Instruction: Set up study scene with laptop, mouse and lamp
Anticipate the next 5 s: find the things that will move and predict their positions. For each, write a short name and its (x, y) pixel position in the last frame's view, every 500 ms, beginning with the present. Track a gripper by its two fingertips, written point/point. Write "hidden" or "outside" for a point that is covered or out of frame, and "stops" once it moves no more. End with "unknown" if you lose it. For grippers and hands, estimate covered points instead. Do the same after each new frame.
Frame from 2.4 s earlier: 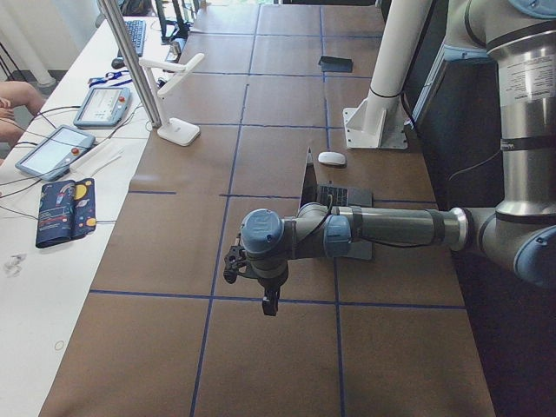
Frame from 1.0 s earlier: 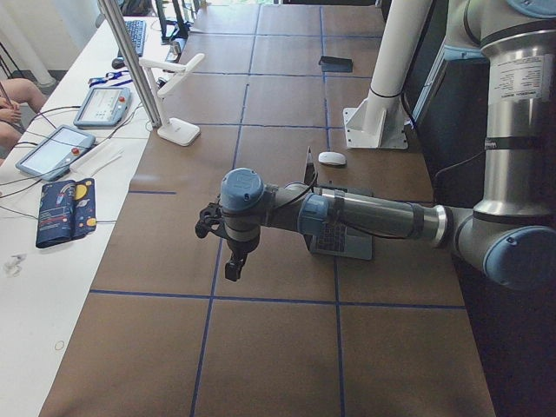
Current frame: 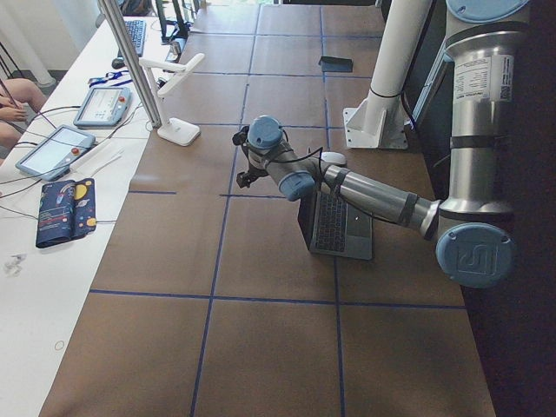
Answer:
grey laptop: (334, 215) (334, 215) (334, 215) (336, 212) (339, 209) (336, 204) (308, 191) (273, 178) (246, 158) (237, 149) (232, 146)
robot's left gripper: (248, 187)/(271, 175) (273, 159)/(298, 152) (293, 174)/(319, 169) (297, 187)/(322, 183) (306, 188)/(310, 187) (306, 176)/(308, 175) (285, 160)/(286, 160) (247, 144)/(249, 144) (217, 126)/(218, 126) (209, 117)/(211, 117) (208, 117)/(210, 117)

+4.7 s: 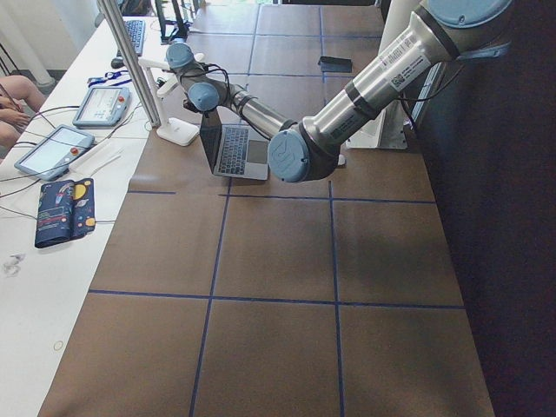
robot's left gripper: (208, 117)/(210, 117) (201, 116)/(215, 115) (198, 117)/(220, 114) (207, 135)/(231, 127) (225, 169)/(246, 154) (249, 195)/(259, 175) (253, 198)/(261, 176) (253, 216)/(263, 194) stops
robot's right gripper: (294, 4)/outside (295, 4)/outside (294, 3)/outside (293, 3)/outside (293, 4)/outside (294, 13)/(294, 8) (309, 28)/(309, 23) (319, 38)/(320, 33) (324, 51)/(325, 45) (329, 59)/(330, 53) (330, 61)/(330, 58)

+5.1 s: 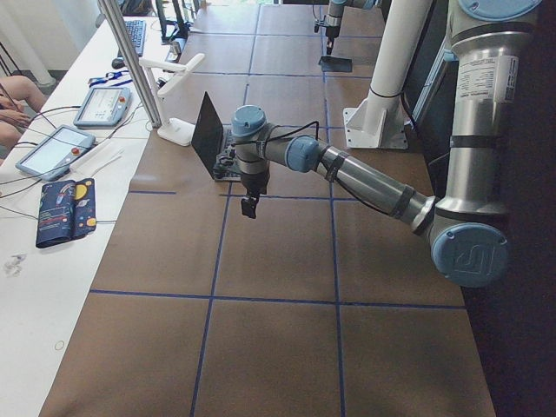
black mouse pad: (336, 64) (321, 73) (306, 82) (288, 92) (265, 101) (241, 111) stops
robot's left gripper: (253, 217)/(263, 195) (253, 217)/(264, 195) (255, 215)/(265, 192) (256, 215)/(266, 192) (256, 214)/(266, 191) (256, 213)/(266, 191) (254, 206)/(265, 184) (255, 188)/(265, 167) (274, 174)/(280, 155) (305, 165)/(309, 148) (332, 164)/(336, 147)
robot's right gripper: (330, 61)/(330, 58) (328, 61)/(328, 60) (313, 68)/(313, 68) (277, 84)/(278, 84) (245, 100)/(245, 100) (235, 105)/(235, 104) (235, 106)/(238, 102) (237, 83)/(239, 75) (250, 50)/(249, 41) (272, 16)/(268, 7) (286, 6)/outside

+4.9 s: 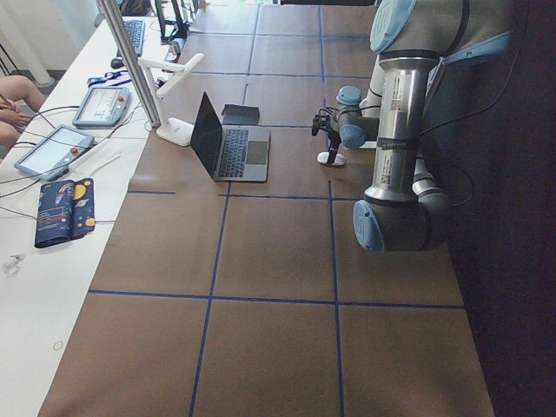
white computer mouse: (332, 158) (332, 158) (332, 158) (331, 157) (326, 151) (296, 134) (264, 115) (247, 108) (243, 109) (238, 110) (237, 110)
robot's left gripper: (328, 163)/(331, 147) (337, 165)/(340, 150) (337, 166)/(340, 152) (337, 168)/(339, 155) (332, 161)/(334, 151) (305, 138)/(307, 128) (269, 122)/(271, 113) (246, 115)/(248, 106) (243, 114)/(245, 103) (246, 106)/(249, 91) (262, 116)/(265, 100)

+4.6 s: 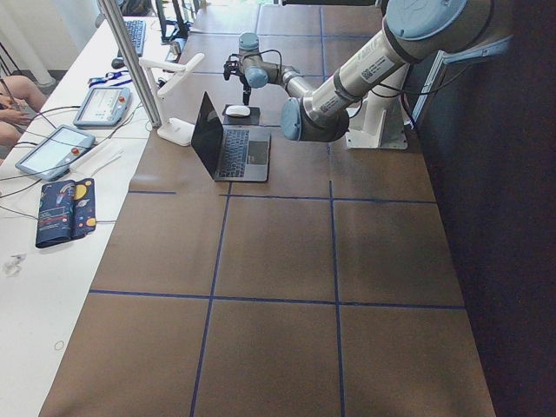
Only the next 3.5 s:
robot's left gripper: (248, 106)/(250, 91) (264, 118)/(267, 102) (264, 147)/(272, 132) (253, 202)/(266, 182) (266, 264)/(275, 237) (279, 293)/(286, 263) (276, 300)/(283, 270) (278, 301)/(284, 270)

